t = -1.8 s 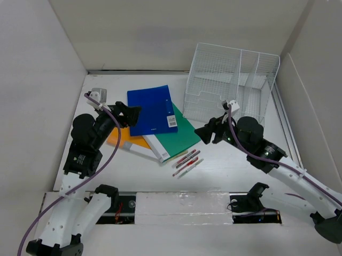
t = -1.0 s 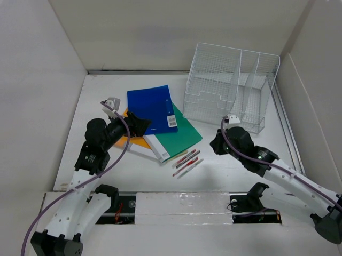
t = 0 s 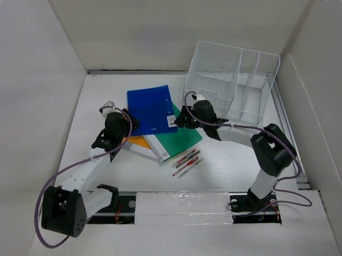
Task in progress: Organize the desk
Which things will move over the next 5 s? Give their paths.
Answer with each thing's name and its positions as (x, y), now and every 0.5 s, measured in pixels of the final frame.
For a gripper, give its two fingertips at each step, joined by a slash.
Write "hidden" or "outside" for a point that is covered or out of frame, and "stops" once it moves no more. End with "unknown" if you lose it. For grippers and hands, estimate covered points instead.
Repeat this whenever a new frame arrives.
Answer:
blue folder: (152, 110) (152, 110) (151, 111) (151, 111) (151, 111) (151, 111) (151, 111) (152, 118) (153, 129) stops
green folder: (165, 130) (165, 130) (165, 130) (165, 130) (165, 130) (165, 130) (164, 130) (165, 133) (168, 138) stops
robot's left gripper: (128, 127)/(137, 120) (126, 126)/(134, 119) (126, 130)/(133, 123) (127, 129)/(134, 123) (126, 128)/(133, 122) (124, 132)/(132, 126) (125, 132)/(131, 127) (122, 131)/(128, 125) (128, 136)/(135, 131) (129, 134)/(130, 134) (128, 134)/(129, 134)
robot's right gripper: (175, 122)/(183, 122) (173, 122)/(180, 123) (172, 130)/(179, 130) (203, 120)/(209, 122) (210, 117)/(217, 120) (181, 127)/(187, 127) (172, 128)/(176, 129) (178, 135)/(178, 135) (177, 144)/(186, 143) (171, 128)/(179, 128) (167, 131)/(172, 131)

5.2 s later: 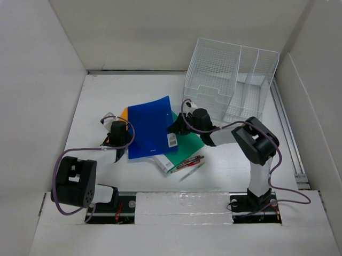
blue folder: (152, 129) (153, 127) (143, 116) (170, 79) (218, 61) (267, 43) (267, 42) (255, 52) (251, 61) (253, 67) (253, 69)
robot's left gripper: (128, 134)/(128, 134) (129, 133)/(130, 133) (123, 125)/(130, 119) (111, 107)/(121, 101) (131, 114)/(141, 112) (135, 117)/(145, 115) stops
robot's right gripper: (167, 129)/(170, 129) (160, 133)/(163, 133) (154, 125)/(156, 125) (195, 70)/(197, 70) (278, 63)/(281, 65) (269, 63)/(272, 64) (260, 56)/(264, 57) (244, 68)/(247, 68) (244, 73)/(247, 74) (248, 79)/(251, 80) (244, 84)/(246, 85)

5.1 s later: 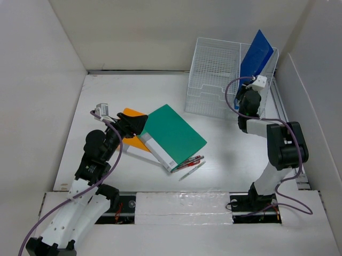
blue folder: (253, 69) (256, 71) (254, 71) (253, 70) (255, 67) (256, 63) (253, 64) (249, 72) (244, 73) (240, 74) (240, 74)
robot's left gripper: (137, 117)/(147, 115) (137, 117)/(146, 115) (137, 117)/(146, 115) (137, 118)/(147, 116) (137, 118)/(147, 116) (137, 118)/(147, 116) (138, 117)/(147, 116) (138, 117)/(147, 116) (135, 118)/(144, 114) (108, 108)/(118, 104) (110, 111)/(122, 106)
robot's right gripper: (243, 84)/(248, 86) (245, 81)/(258, 86) (262, 54)/(275, 59) (265, 56)/(267, 57) (263, 57)/(266, 57) (266, 50)/(268, 50) (258, 57)/(260, 57) (252, 63)/(264, 66) (238, 59)/(240, 59) (164, 140)/(176, 131) (159, 170)/(170, 155)

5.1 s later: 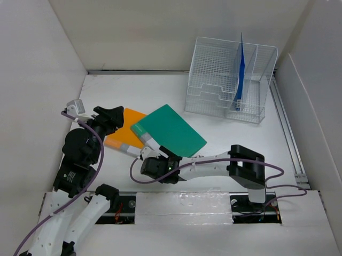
green folder: (168, 138) (168, 138) (168, 137) (167, 136) (170, 135) (172, 135) (174, 132) (173, 129) (169, 126) (178, 116) (203, 93)
robot's left gripper: (111, 111)/(123, 106) (112, 110)/(124, 106) (113, 111)/(124, 106) (115, 114)/(130, 107) (130, 124)/(145, 115) (141, 121)/(153, 113) (151, 114)/(152, 114) (151, 113)/(152, 112) (151, 113)/(152, 112) (146, 104)/(154, 99) (128, 97)/(140, 92)
robot's right gripper: (162, 170)/(172, 156) (165, 163)/(171, 154) (168, 159)/(170, 156) (166, 155)/(169, 151) (172, 148)/(175, 145) (172, 148)/(176, 145) (171, 148)/(175, 145) (156, 146)/(171, 134) (159, 133)/(167, 127) (171, 122)/(174, 120) (213, 90)/(218, 89)

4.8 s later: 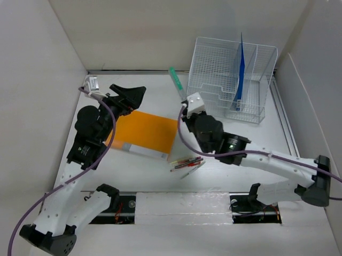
green folder: (188, 108) (220, 78) (254, 50) (265, 35) (256, 54) (251, 68) (246, 73) (246, 73) (247, 70) (250, 66) (251, 56)
robot's left gripper: (132, 93)/(144, 87) (133, 105)/(145, 100) (136, 108)/(149, 104) stops
robot's right gripper: (188, 109)/(192, 107) (257, 65)/(262, 66) (278, 41)/(283, 42) (264, 43)/(268, 43) (255, 61)/(258, 61) (247, 75)/(250, 75) (244, 71)/(256, 74) (249, 50)/(257, 52) (251, 52)/(252, 52) (258, 56)/(258, 56) (260, 45)/(261, 45)

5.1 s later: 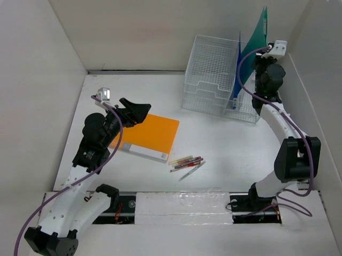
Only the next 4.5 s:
green folder: (252, 54) (250, 62) (248, 64) (245, 68) stops
orange folder: (143, 134) (143, 134) (143, 134) (143, 134) (143, 134) (143, 134) (146, 134) (160, 130) (164, 128) (165, 130)
robot's left gripper: (137, 108)/(150, 105) (137, 108)/(150, 105) (137, 108)/(150, 104) (137, 108)/(149, 105) (113, 94)/(125, 92) (119, 93)/(131, 88) (120, 108)/(130, 101) (122, 128)/(132, 118) (127, 130)/(137, 118) (132, 133)/(140, 121)
robot's right gripper: (260, 47)/(260, 47) (256, 57)/(256, 57) (253, 58)/(254, 58) (239, 70)/(257, 74) (181, 96)/(185, 94) (145, 162)/(151, 152) (151, 155)/(154, 152) (161, 145)/(161, 145) (159, 140)/(159, 140) (157, 138)/(157, 137)

